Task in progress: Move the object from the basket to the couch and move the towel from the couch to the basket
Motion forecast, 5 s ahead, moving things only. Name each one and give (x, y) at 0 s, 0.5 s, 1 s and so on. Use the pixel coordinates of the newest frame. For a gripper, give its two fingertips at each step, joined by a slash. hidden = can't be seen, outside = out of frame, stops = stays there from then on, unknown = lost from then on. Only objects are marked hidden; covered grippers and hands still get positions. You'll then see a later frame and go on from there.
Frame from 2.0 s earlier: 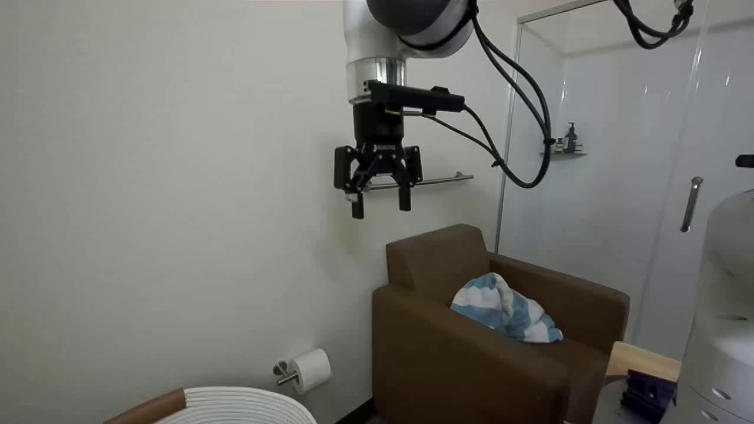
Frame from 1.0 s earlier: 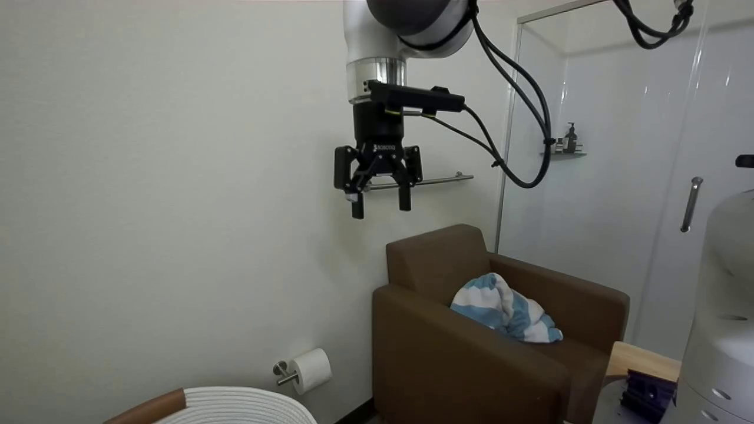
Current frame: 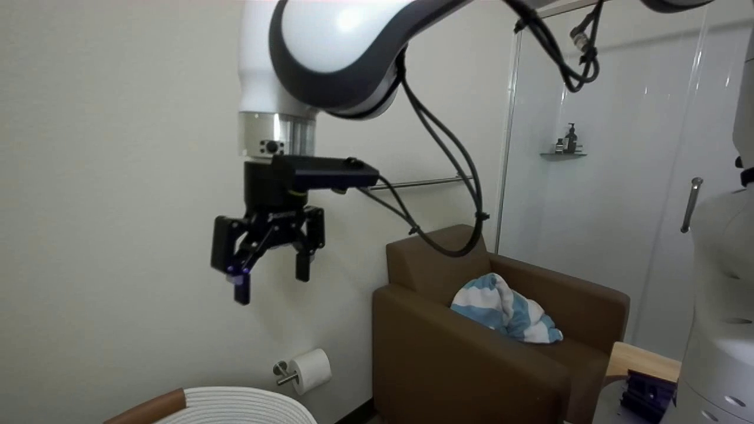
gripper: (302, 278)/(247, 298) (275, 303)/(215, 327) (248, 280)/(193, 309) (201, 340)/(146, 383) (188, 403)/outside outside outside outside outside outside outside

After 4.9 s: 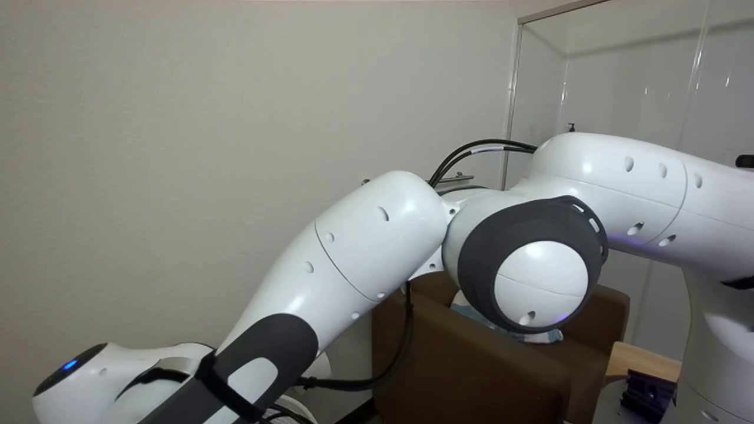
dark grey cloth: hidden hidden hidden (113, 361) (197, 281) (273, 233) (289, 233) (305, 250) (352, 246) (407, 235) (455, 230)
white and teal patterned cloth: hidden hidden hidden (163, 391) (232, 316) (295, 268) (308, 265) (321, 284) (363, 277) (411, 262) (454, 254)
gripper: outside outside outside (167, 321)/(160, 324) (223, 239)/(217, 240) (298, 209)/(293, 210) (311, 207)/(307, 209) (318, 229)/(314, 230) (371, 222)/(367, 224) (420, 215)/(417, 217) (467, 209)/(464, 211)

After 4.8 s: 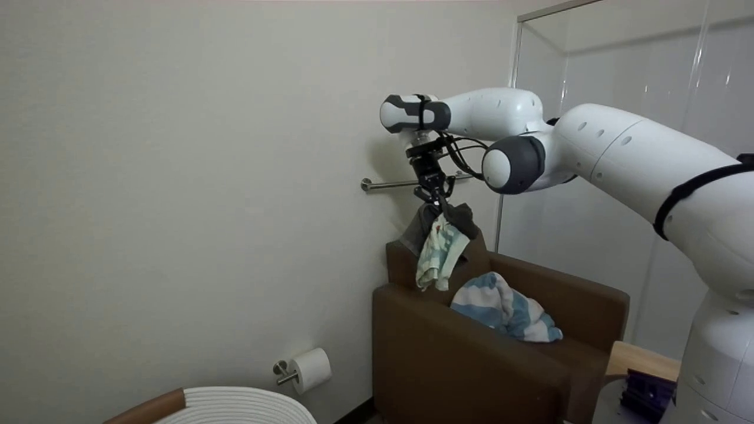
dark grey cloth: (439, 228) (477, 233) (515, 238) (550, 243) (554, 253) (556, 261) (552, 256) (548, 252) (543, 270) (537, 333) (537, 333)
white and teal patterned cloth: (441, 253) (474, 255) (507, 257) (538, 260) (537, 267) (536, 272) (534, 269) (533, 267) (528, 283) (516, 337) (516, 337)
gripper: (449, 212)/(445, 213) (498, 205)/(494, 206) (549, 209)/(546, 210) (550, 227)/(547, 227) (549, 234)/(546, 236) (546, 235)/(543, 236) (543, 232)/(541, 233) (542, 232)/(539, 233) (542, 233)/(539, 233) (546, 231)/(532, 234) (547, 228)/(524, 232)

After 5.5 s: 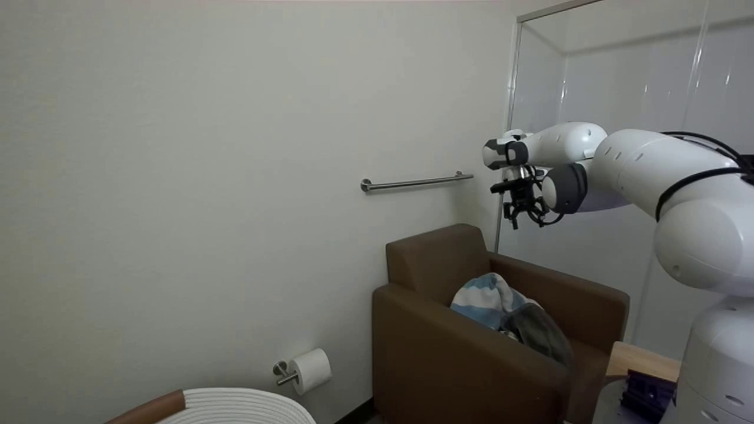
gripper: (542, 227)/(518, 229) (492, 209)/(471, 211) (490, 207)/(469, 210) (501, 211)/(481, 213) (524, 231)/(504, 231) (536, 250)/(515, 251) (560, 250)/(538, 252) (541, 245)/(520, 241) (508, 274)/(490, 262) (486, 294)/(471, 278) (496, 291)/(482, 275)

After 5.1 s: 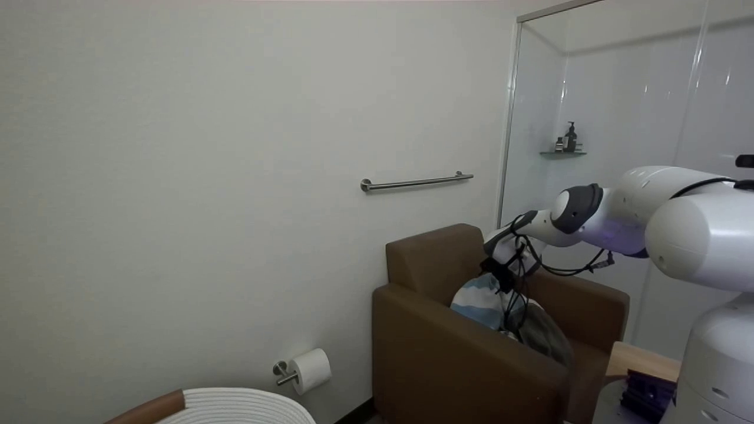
gripper: (496, 292)/(481, 276) (507, 299)/(490, 284) (514, 302)/(496, 288) (533, 311)/(515, 297) (544, 311)/(525, 298) (510, 293)/(493, 280) (471, 276)/(453, 264) (458, 260)/(438, 251) (476, 278)/(452, 275) (501, 296)/(474, 291) (506, 307)/(482, 296)

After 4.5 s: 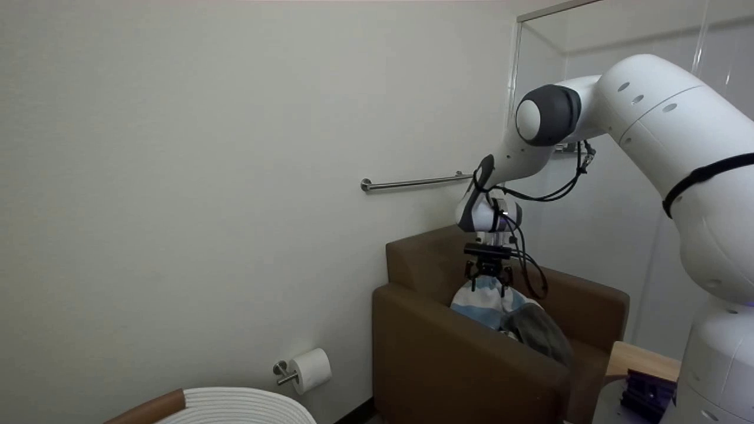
gripper: (502, 296)/(475, 292) (506, 308)/(482, 297) (488, 308)/(469, 295) (494, 308)/(476, 294) (501, 312)/(483, 298) (489, 326)/(471, 310) (490, 341)/(470, 325) (495, 343)/(478, 330) (494, 340)/(487, 335) (491, 326)/(490, 325) (495, 318)/(494, 317)

